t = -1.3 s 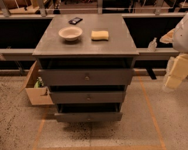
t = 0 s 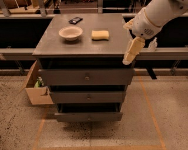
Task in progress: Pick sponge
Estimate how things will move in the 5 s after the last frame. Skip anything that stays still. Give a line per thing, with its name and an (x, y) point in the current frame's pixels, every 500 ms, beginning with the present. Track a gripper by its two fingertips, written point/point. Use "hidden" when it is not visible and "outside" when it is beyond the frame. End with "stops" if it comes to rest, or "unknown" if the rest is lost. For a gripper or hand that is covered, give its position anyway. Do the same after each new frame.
yellow sponge: (100, 35) (100, 35) (100, 35) (100, 35) (100, 35) (100, 35) (100, 35) (100, 35) (99, 35) (98, 35) (98, 32)
robot gripper: (126, 63)/(124, 27) (119, 53)/(123, 21) (112, 43)/(122, 15) (111, 40)/(123, 15) (110, 39)/(123, 16) (108, 38)/(125, 18) (104, 39)/(123, 22) (99, 39)/(117, 24) (95, 38)/(111, 26) (92, 37)/(104, 28) (91, 33)/(100, 27)

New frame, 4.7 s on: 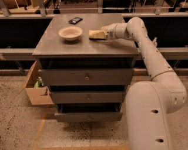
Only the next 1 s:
yellow sponge: (98, 35) (98, 30) (99, 25)
robot gripper: (91, 36)/(102, 28) (91, 31)/(100, 25) (92, 26)/(99, 20)

